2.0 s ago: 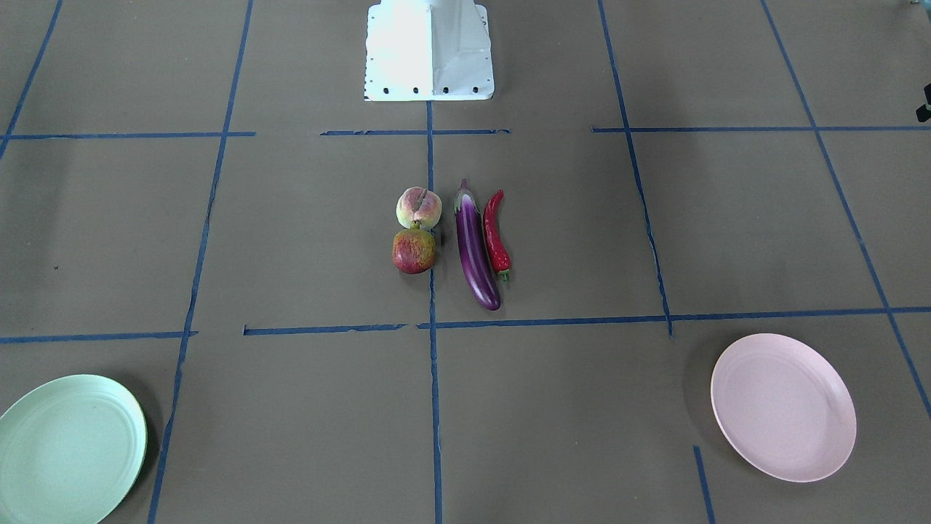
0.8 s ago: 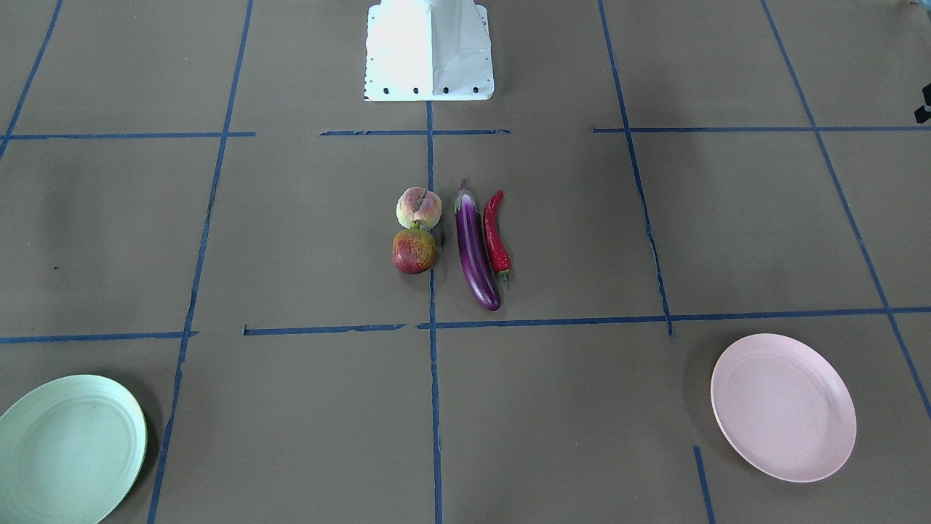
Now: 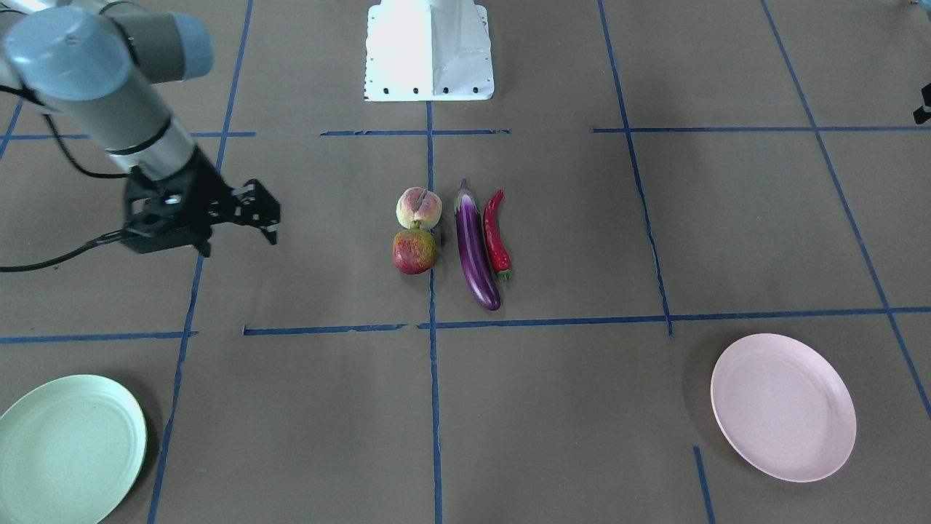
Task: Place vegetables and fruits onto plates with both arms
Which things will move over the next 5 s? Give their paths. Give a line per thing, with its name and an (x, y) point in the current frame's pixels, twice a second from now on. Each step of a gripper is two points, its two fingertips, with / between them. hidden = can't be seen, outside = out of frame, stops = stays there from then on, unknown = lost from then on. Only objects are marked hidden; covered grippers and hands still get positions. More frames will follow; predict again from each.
red-green pomegranate: (415, 252) (415, 252) (413, 255) (411, 261) (398, 273) (245, 358) (169, 381) (97, 400) (61, 418) (73, 430) (82, 429)
robot's right gripper: (320, 239)/(261, 248) (430, 252)/(373, 257) (446, 262)/(392, 266) (441, 262)/(391, 265) (428, 279)/(386, 282) (286, 356)/(235, 366) (121, 406)/(67, 423) (93, 404)/(44, 420) (137, 399)/(73, 415) (241, 339)/(181, 349) (386, 237)/(331, 238)

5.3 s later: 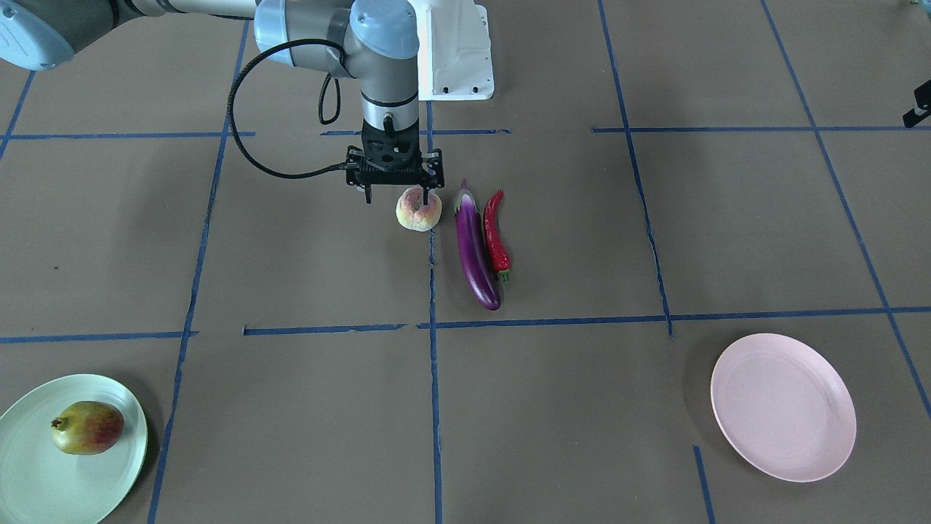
pale pink peach: (419, 208) (418, 209) (416, 209) (413, 215) (330, 266) (202, 342) (74, 417) (19, 441) (23, 429) stops
robot's left gripper: outside outside outside outside outside outside outside outside outside outside outside/(874, 165)
robot's right gripper: (427, 204)/(374, 203) (450, 203)/(398, 200) (445, 212)/(396, 208) (440, 216)/(399, 213) (399, 256)/(351, 257) (225, 351)/(164, 361) (60, 445)/outside (39, 437)/outside (49, 433)/outside outside outside

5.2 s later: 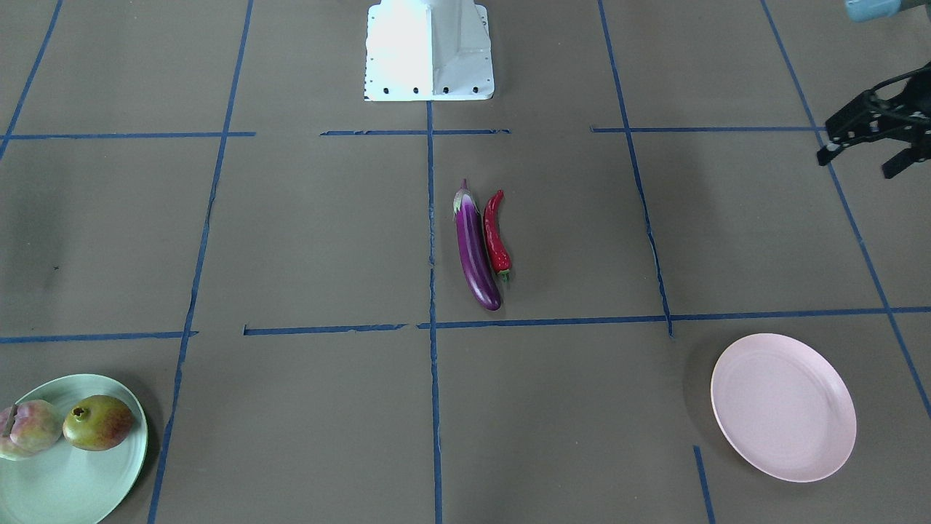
purple eggplant: (474, 249) (474, 249) (474, 249) (474, 249) (473, 250) (475, 253) (484, 265) (552, 303) (668, 361) (781, 418) (785, 420)
robot's left gripper: (874, 182)/(809, 170) (695, 191)/(635, 186) (555, 213)/(501, 218) (508, 232)/(460, 239) (490, 230)/(450, 236) (483, 230)/(448, 234) (472, 234)/(457, 236) (546, 279)/(529, 281) (723, 364)/(704, 364) (800, 401)/(780, 400) (838, 401)/(777, 396)

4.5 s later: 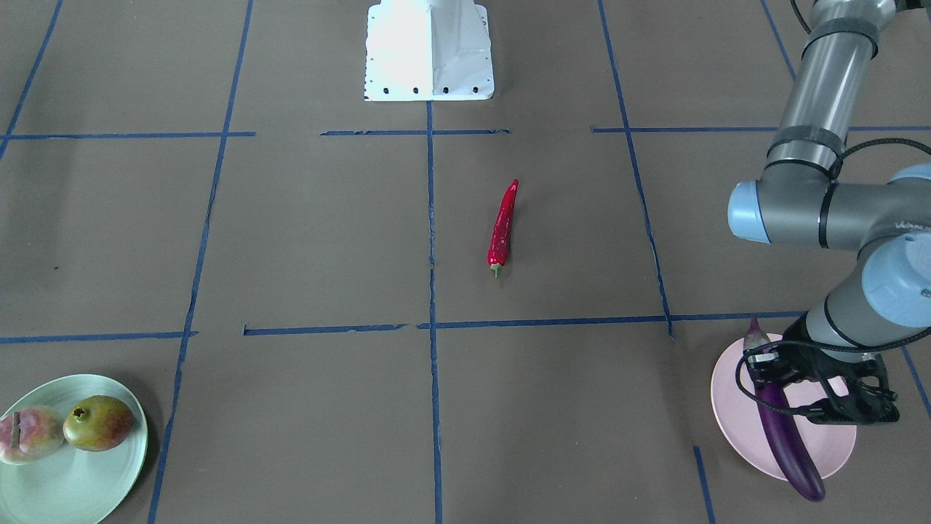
red chili pepper: (503, 229) (503, 229) (503, 229) (503, 229) (503, 229) (545, 252) (626, 298) (707, 344) (766, 380) (755, 387) (738, 389)
robot's left gripper: (799, 401)/(779, 400) (838, 402)/(778, 396) (737, 355)/(676, 355) (570, 270)/(517, 268) (526, 240)/(479, 239) (515, 241)/(487, 240) (544, 270)/(529, 270) (709, 359)/(692, 359) (791, 402)/(771, 401) (823, 407)/(764, 403) (928, 381)/(858, 368)

